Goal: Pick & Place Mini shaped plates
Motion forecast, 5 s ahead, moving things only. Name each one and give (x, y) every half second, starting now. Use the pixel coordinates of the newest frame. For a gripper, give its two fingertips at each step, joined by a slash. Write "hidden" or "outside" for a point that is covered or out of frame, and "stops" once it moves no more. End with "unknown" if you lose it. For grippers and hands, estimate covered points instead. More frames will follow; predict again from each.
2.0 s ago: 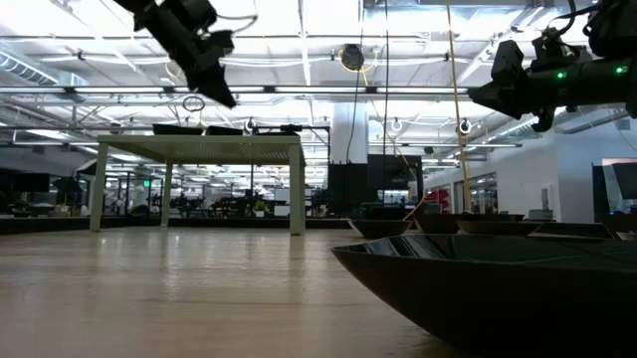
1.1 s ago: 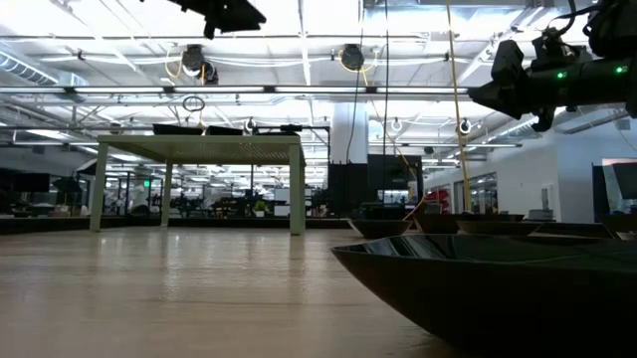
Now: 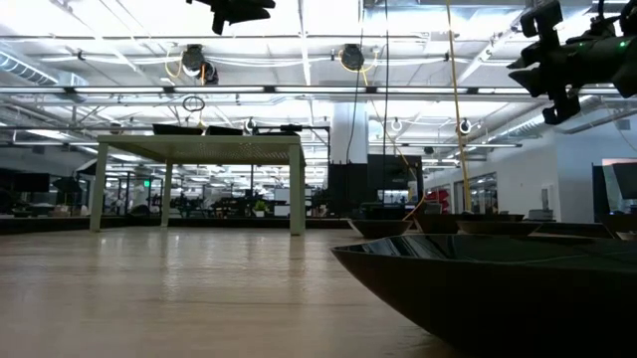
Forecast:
black leaf-shaped mini plate: (379, 229) (379, 229) (379, 229) (379, 229) (379, 229) (379, 229) (379, 223) (374, 165) (339, 92) (312, 76) (307, 82)
robot's left gripper: (270, 15)/(274, 5) (270, 15)/(274, 5) (270, 15)/(274, 5) (270, 16)/(274, 6) (267, 29)/(271, 20) (267, 30)/(270, 20) (267, 30)/(270, 20) (267, 30)/(270, 20) (267, 30)/(270, 20) (259, 14)/(263, 3) outside
robot's right gripper: (508, 68)/(510, 74) (486, 28)/(487, 34) (416, 34)/(420, 41) (377, 106)/(380, 114) (387, 186)/(383, 190) (374, 227)/(370, 222) (374, 237)/(374, 235) (362, 155)/(362, 155) (325, 78)/(325, 78) (306, 70)/(306, 70) (290, 72)/(290, 72)

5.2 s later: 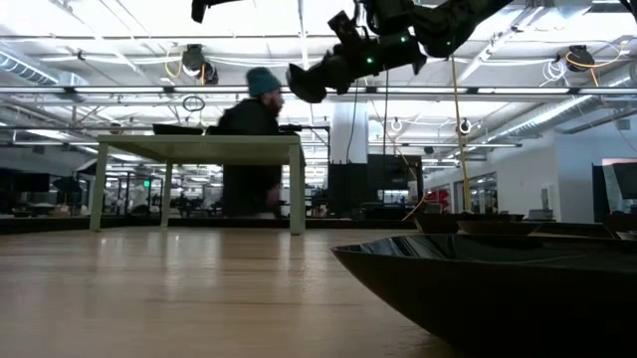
black leaf-shaped mini plate: (306, 85) (300, 83) (294, 82) (288, 102) (293, 103) (292, 102) (329, 123) (358, 157) (365, 189) (372, 221) (373, 228)
robot's right gripper: (296, 77)/(296, 77) (292, 78)/(292, 78) (283, 75)/(283, 75) (283, 95)/(283, 95) (283, 91)/(283, 91) (286, 77)/(286, 78) (309, 96)/(309, 96) (365, 192)/(365, 192) (360, 204)/(363, 206) (356, 182)/(369, 190) (391, 211)/(406, 217)

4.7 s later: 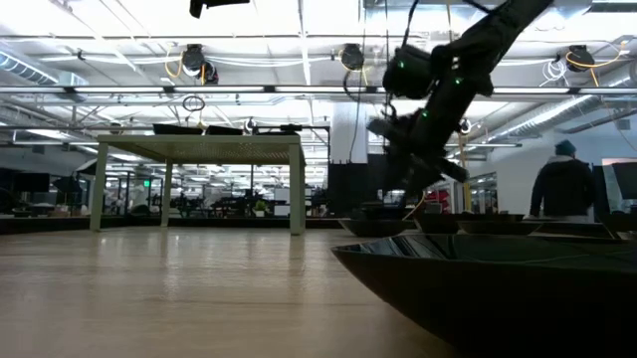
black leaf-shaped mini plate: (373, 228) (373, 228) (371, 218) (359, 169) (346, 120) (302, 80) (283, 123) (280, 126) (277, 128) (273, 130) (269, 130)
robot's right gripper: (385, 196)/(399, 202) (392, 220)/(406, 226) (398, 224)/(401, 225) (389, 210)/(389, 210) (367, 119)/(367, 119) (320, 88)/(320, 88) (303, 127)/(303, 127) (301, 131)/(301, 131) (297, 126)/(300, 129) (285, 100)/(289, 112) (286, 101)/(290, 113)

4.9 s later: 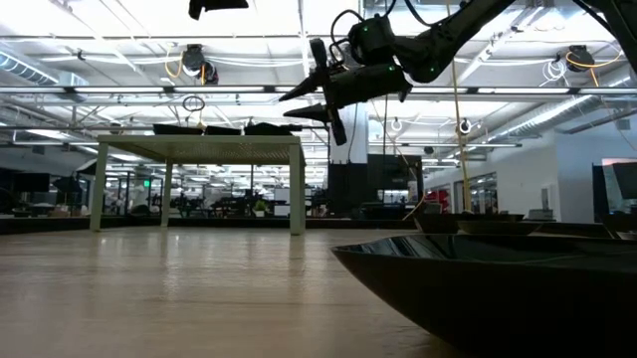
black leaf-shaped mini plate: (500, 229) (500, 229) (500, 229) (518, 222) (496, 227) (502, 223) (482, 220) (424, 174) (365, 128) (314, 90) (294, 83)
robot's right gripper: (282, 100)/(285, 112) (343, 124)/(349, 131) (481, 193)/(487, 193) (542, 240)/(549, 237) (509, 219)/(519, 220) (516, 239)/(529, 240) (503, 227)/(506, 228) (434, 186)/(434, 186) (375, 101)/(375, 101) (320, 100)/(320, 100) (303, 114)/(303, 114)

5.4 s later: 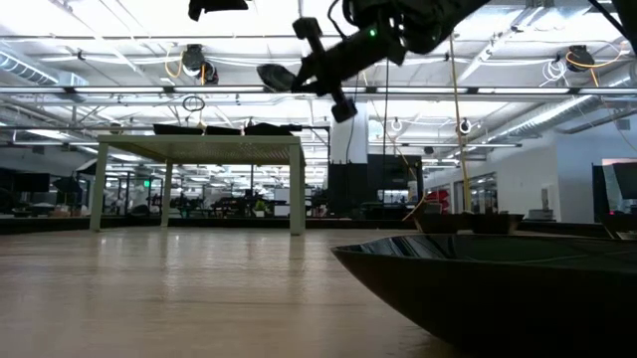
black leaf-shaped mini plate: (278, 78) (279, 102) (275, 114) (272, 110) (271, 120) (270, 129) stops
black scalloped mini bowl: (633, 227) (633, 227) (633, 227) (633, 227) (633, 227) (633, 227) (633, 227) (633, 227) (623, 223) (610, 219) (577, 215)
robot's right gripper: (294, 91)/(294, 91) (303, 110)/(303, 110) (293, 122)/(293, 122) (291, 118)/(291, 118) (288, 114)/(293, 122) (302, 98)/(308, 105) (457, 113)/(467, 119) (602, 154)/(613, 158) outside outside (578, 220)/(578, 220)

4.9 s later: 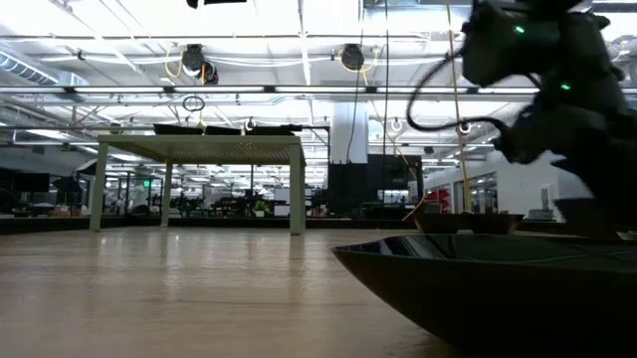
black scalloped mini bowl: (599, 216) (486, 211) (373, 207) (281, 206) (271, 222) (269, 226) (269, 226) (269, 226) (268, 226) (270, 175) (240, 105)
robot's left gripper: outside (247, 1)/outside (245, 10)/(249, 6) (245, 11)/(248, 6) (233, 40)/(235, 34) (245, 80)/(250, 68) (240, 152)/(249, 147) (242, 201)/(251, 199) (240, 228)/(249, 229) (251, 190)/(251, 190) (246, 76)/(246, 76)
robot's right gripper: (622, 230)/(622, 230) (394, 198)/(394, 198) (291, 205)/(291, 205) (285, 201)/(286, 202) (302, 134)/(304, 144) (391, 77)/(390, 86) (449, 59)/(445, 70) (467, 65)/(462, 78) (467, 64)/(463, 77) (458, 49)/(454, 62) (451, 35)/(446, 49)

